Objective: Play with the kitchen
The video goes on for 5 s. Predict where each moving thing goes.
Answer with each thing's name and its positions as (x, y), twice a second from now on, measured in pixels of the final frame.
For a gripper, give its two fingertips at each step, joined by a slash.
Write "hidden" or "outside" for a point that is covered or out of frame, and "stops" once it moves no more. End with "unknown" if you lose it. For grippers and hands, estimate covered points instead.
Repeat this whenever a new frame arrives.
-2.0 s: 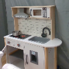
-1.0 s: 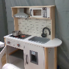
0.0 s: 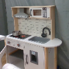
gripper: (1, 35)/(5, 36) (1, 33)/(5, 34) (4, 30)/(8, 31) (8, 28)/(12, 28) (12, 26)/(16, 26) (15, 25)/(19, 25) (17, 24)/(22, 24) (19, 22)/(23, 23) (21, 22)/(26, 22) (24, 21)/(29, 21) (25, 19)/(31, 20)

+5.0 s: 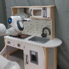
white toy microwave door: (40, 13) (40, 13) (40, 13) (40, 13) (40, 13) (39, 13) (39, 13) (39, 13) (38, 13) stops
gripper: (25, 19)/(31, 20) (27, 18)/(33, 18) (28, 17)/(34, 17) (29, 16)/(34, 16) (29, 15)/(35, 15) (30, 15)/(32, 15) (30, 15)/(30, 15) (29, 16)/(29, 16) (29, 16)/(29, 16) (28, 16)/(28, 16) (28, 17)/(28, 17)

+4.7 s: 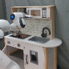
gripper: (28, 16)/(28, 16) (28, 17)/(28, 17) (28, 17)/(28, 17) (26, 17)/(29, 18) (22, 16)/(29, 17) (20, 14)/(26, 15) (18, 13)/(24, 14) (17, 11)/(23, 13) (18, 11)/(23, 14) (18, 11)/(23, 15) (18, 11)/(23, 15)

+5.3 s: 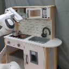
gripper: (17, 11)/(22, 15) (16, 10)/(21, 15) (14, 9)/(19, 14) (13, 8)/(17, 14) (14, 9)/(18, 15) (16, 10)/(19, 16) (17, 11)/(19, 17) (17, 10)/(19, 17) (19, 10)/(20, 17) (21, 10)/(22, 17) (23, 10)/(24, 16)

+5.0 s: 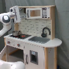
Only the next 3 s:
gripper: (23, 10)/(24, 16) (28, 11)/(29, 18) (30, 15)/(30, 15) (30, 15)/(30, 15) (30, 16)/(30, 16) (30, 17)/(30, 17) (30, 13)/(30, 20)

